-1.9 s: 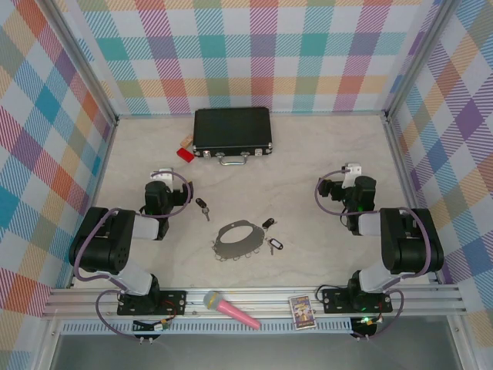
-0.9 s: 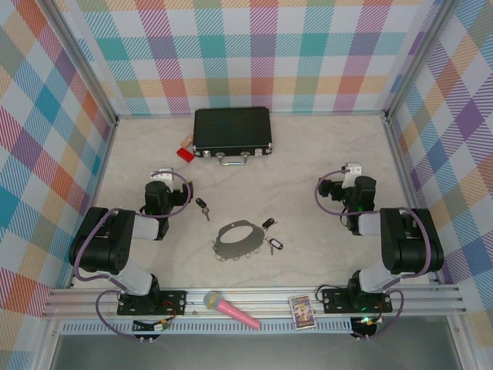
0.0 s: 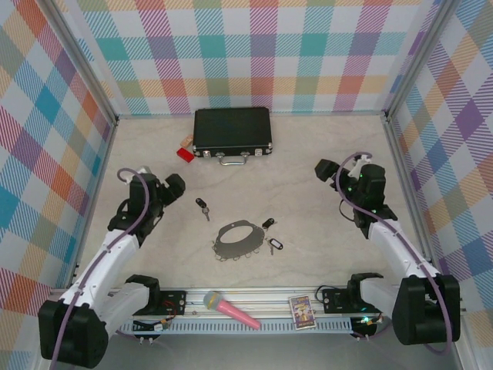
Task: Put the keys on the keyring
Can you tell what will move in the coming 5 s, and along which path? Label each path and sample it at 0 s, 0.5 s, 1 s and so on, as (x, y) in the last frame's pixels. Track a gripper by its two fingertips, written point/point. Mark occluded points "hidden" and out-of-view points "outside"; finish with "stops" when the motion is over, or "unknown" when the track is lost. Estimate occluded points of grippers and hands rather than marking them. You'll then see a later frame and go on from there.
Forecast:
metal keyring plate with tagged keys: (239, 240) (239, 240) (239, 240) (240, 239) (243, 238) (243, 238) (243, 238) (243, 238) (243, 236) (246, 230) (248, 224)
robot's left gripper: (156, 195)/(177, 180) (191, 229)/(206, 225) (204, 247)/(212, 246) (212, 240)/(217, 240) (221, 235)/(222, 235) (232, 224)/(234, 223) (213, 234)/(218, 233) (213, 241)/(217, 240) (216, 238)/(216, 238) (221, 220)/(221, 220) (223, 212)/(224, 212)
robot's right gripper: (320, 163)/(338, 173) (282, 178)/(302, 180) (279, 181)/(300, 182) (278, 181)/(299, 182) stops

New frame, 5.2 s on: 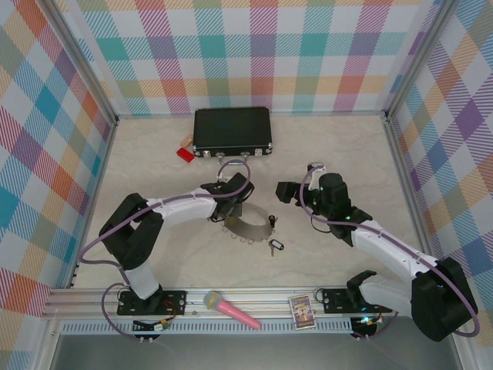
robot's left gripper: (226, 206)/(228, 206) (228, 220)/(236, 221) (242, 230)/(249, 232) (245, 229)/(254, 232) (247, 236)/(254, 238) (246, 236)/(253, 238) (249, 235)/(256, 238) (253, 240)/(259, 243) (251, 241)/(258, 244) (249, 238)/(256, 241) (252, 242)/(257, 245)

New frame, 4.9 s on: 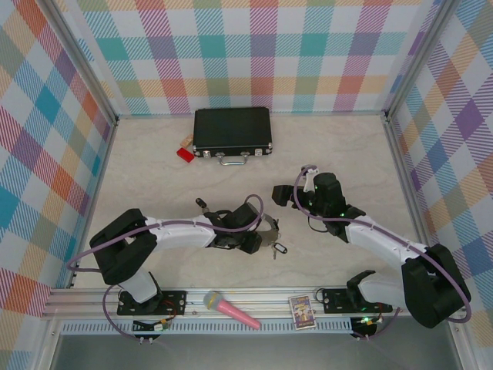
metal keyring plate with tagged keys: (255, 228) (255, 228) (258, 228) (260, 223) (260, 215) (260, 207) (261, 191) (262, 179) (263, 180) (265, 184) (266, 187)
robot's left gripper: (251, 241)/(257, 244) (254, 245)/(258, 248) (255, 245)/(258, 247) (258, 244)/(258, 244) (252, 233)/(252, 233) (258, 203)/(259, 203) (261, 181)/(261, 181) (259, 172)/(259, 172) (260, 171)/(260, 171) (261, 170)/(261, 170) (252, 172)/(257, 177)
robot's right gripper: (274, 190)/(295, 190) (274, 190)/(295, 190) (274, 190)/(295, 190) (274, 190)/(295, 190) (275, 188)/(295, 188) (284, 181)/(305, 177) (282, 179)/(294, 175) (269, 176)/(274, 172) (266, 173)/(268, 170) (266, 173)/(266, 173) (270, 182)/(270, 182)

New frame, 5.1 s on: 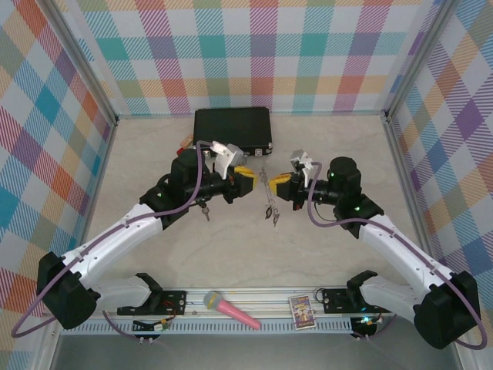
metal keyring plate with tagged keys: (267, 188) (265, 194) (264, 198) (265, 196) (265, 193) (265, 192) (265, 192) (266, 190) (262, 184) (259, 181) (258, 181)
robot's left gripper: (252, 173)/(257, 178) (258, 183)/(261, 187) (260, 184)/(263, 187) (261, 182)/(262, 185) (263, 185)/(265, 187) (261, 182)/(263, 185) (264, 188)/(266, 190) (265, 188)/(265, 188) (262, 181)/(262, 181) (255, 173)/(255, 173) (254, 172)/(254, 172)
robot's right gripper: (270, 183)/(270, 183) (268, 185)/(268, 185) (268, 185)/(268, 185) (268, 186)/(268, 185) (268, 187)/(268, 187) (267, 186)/(267, 186) (267, 186)/(267, 186) (267, 185)/(267, 185) (282, 176)/(294, 168) (289, 173)/(309, 168) (287, 173)/(308, 168)

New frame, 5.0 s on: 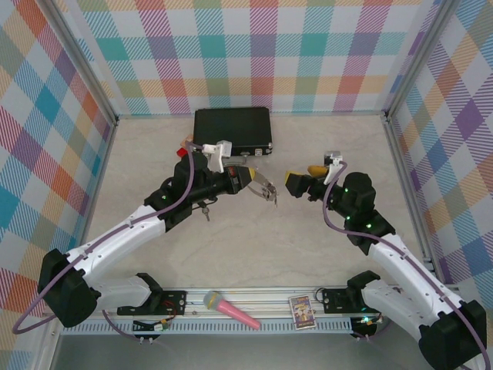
metal keyring plate with tagged keys: (258, 181) (262, 178) (267, 191) (265, 192) (264, 193) (264, 191) (264, 189) stops
robot's left gripper: (254, 172)/(254, 172) (256, 171)/(256, 171) (261, 180)/(261, 180) (262, 185)/(262, 185) (263, 185)/(263, 185) (262, 185)/(262, 185) (262, 185)/(262, 185) (262, 185)/(263, 185) (261, 184)/(262, 185) (251, 170)/(253, 173) (256, 175)/(259, 178)
robot's right gripper: (287, 173)/(307, 168) (284, 175)/(302, 170) (284, 172)/(295, 165) (276, 176)/(283, 170) (270, 182)/(271, 179) (268, 182)/(270, 179) (266, 185)/(268, 180) (264, 185)/(265, 182) stops

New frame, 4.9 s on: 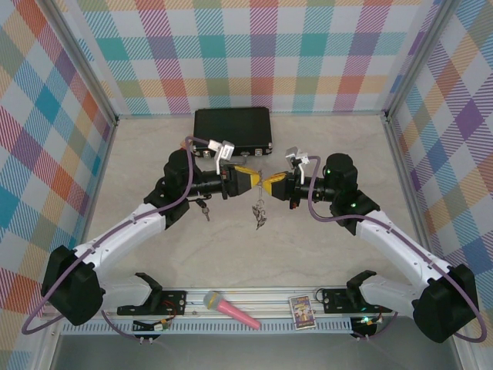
robot's right gripper: (263, 184)/(263, 184) (262, 184)/(262, 184) (263, 182)/(263, 182) (264, 181)/(264, 180) (264, 181)/(264, 180) (268, 182)/(272, 177) (267, 185)/(269, 181) (266, 185)/(269, 181) (265, 183)/(267, 180) (267, 184)/(269, 180) (264, 187)/(265, 184)

